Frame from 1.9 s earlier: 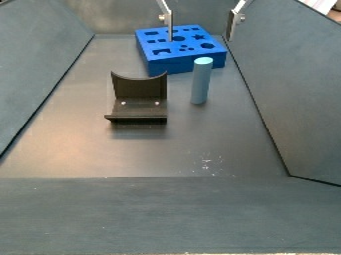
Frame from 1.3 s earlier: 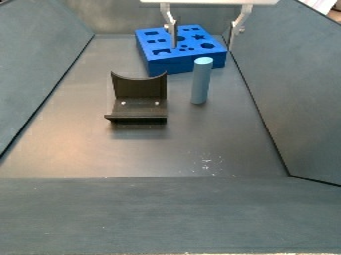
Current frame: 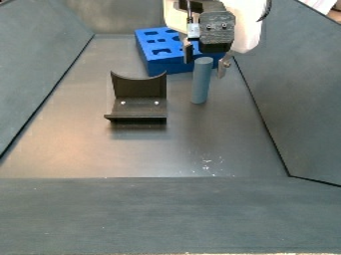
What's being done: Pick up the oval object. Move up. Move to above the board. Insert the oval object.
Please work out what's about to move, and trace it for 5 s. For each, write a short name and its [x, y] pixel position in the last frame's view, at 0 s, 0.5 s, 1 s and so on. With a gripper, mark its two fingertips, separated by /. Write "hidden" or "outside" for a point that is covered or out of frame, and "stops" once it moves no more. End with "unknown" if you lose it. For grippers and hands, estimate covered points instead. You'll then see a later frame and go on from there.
light blue oval peg: [201, 80] [207, 84] [209, 83] [209, 81] [207, 76] [213, 52] [222, 26] [230, 8] hidden hidden hidden
gripper: [189, 63]/[218, 76] [203, 77]/[216, 83] [205, 77]/[218, 82] [204, 76]/[217, 82] [202, 70]/[216, 76] [207, 48]/[222, 53] [218, 18]/[234, 21] outside outside outside outside

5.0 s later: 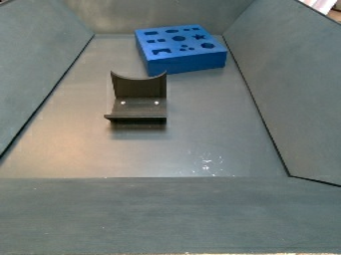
light blue oval peg: hidden hidden hidden hidden hidden [190, 2] [183, 2] [178, 3] [174, 4] [172, 7] [172, 11]
gripper: outside outside outside outside outside outside outside outside outside outside [171, 5]/[176, 9]

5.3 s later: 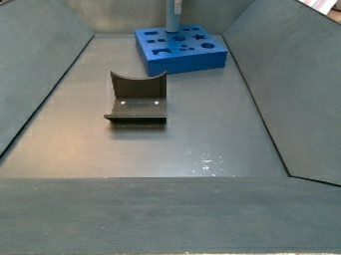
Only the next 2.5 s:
light blue oval peg: [173, 14] [172, 15] [171, 16] [173, 22] [174, 28] [174, 33]
gripper: [172, 9]/[177, 13] [174, 9]/[178, 13] [171, 11]/[175, 15] [173, 15]/[177, 19] [174, 23]/[178, 27] [173, 29]/[177, 33]

